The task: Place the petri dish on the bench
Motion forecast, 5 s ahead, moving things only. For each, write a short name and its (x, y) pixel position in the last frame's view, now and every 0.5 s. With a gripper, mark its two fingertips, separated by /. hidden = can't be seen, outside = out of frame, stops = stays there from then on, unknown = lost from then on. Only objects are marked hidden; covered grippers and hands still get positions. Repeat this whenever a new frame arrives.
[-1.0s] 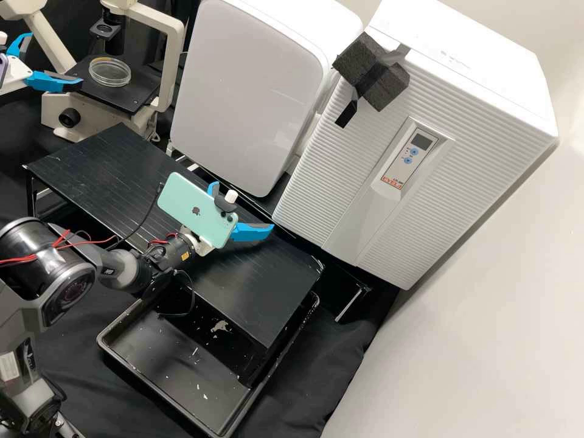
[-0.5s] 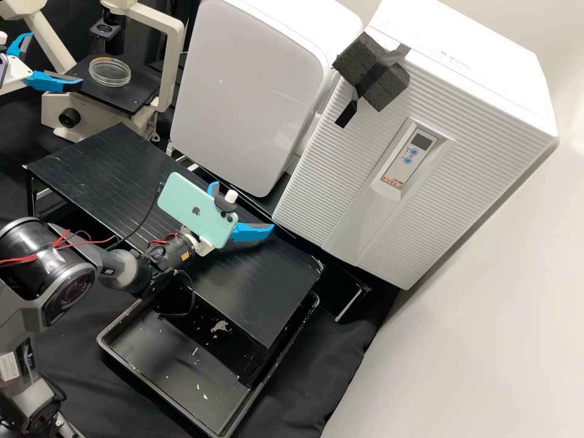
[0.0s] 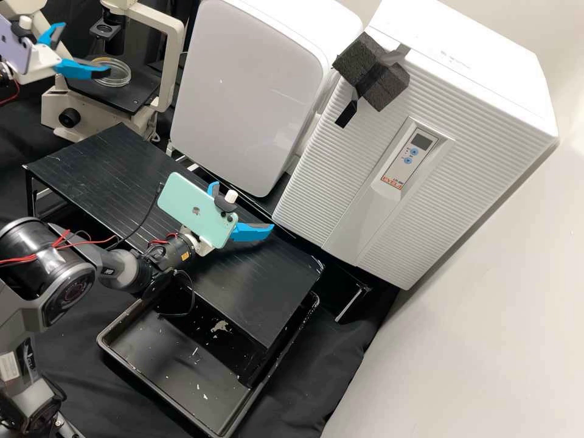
clear petri dish: (110, 71) (110, 71) (110, 71) (110, 71) (110, 71) (110, 71) (110, 71) (111, 71) (111, 70) (110, 78) (115, 95)
left gripper: (111, 68)/(65, 25) (128, 89)/(86, 51) (129, 89)/(87, 51) (131, 86)/(89, 49) (133, 82)/(90, 47) (134, 83)/(91, 48) (134, 84)/(92, 48) (133, 82)/(95, 50) (132, 80)/(100, 52) (129, 87)/(102, 58) (131, 107)/(111, 74)

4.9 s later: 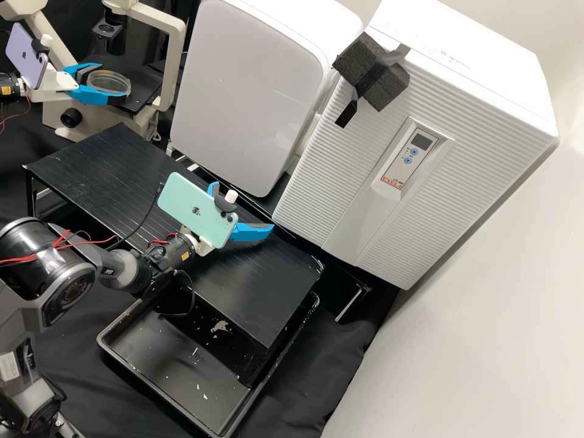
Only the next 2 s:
clear petri dish: (109, 85) (139, 136) (160, 180) (168, 193) (173, 199)
left gripper: (127, 95)/(102, 65) (146, 154)/(145, 112) (163, 198)/(175, 161) (174, 214)/(184, 174) (179, 220)/(188, 180)

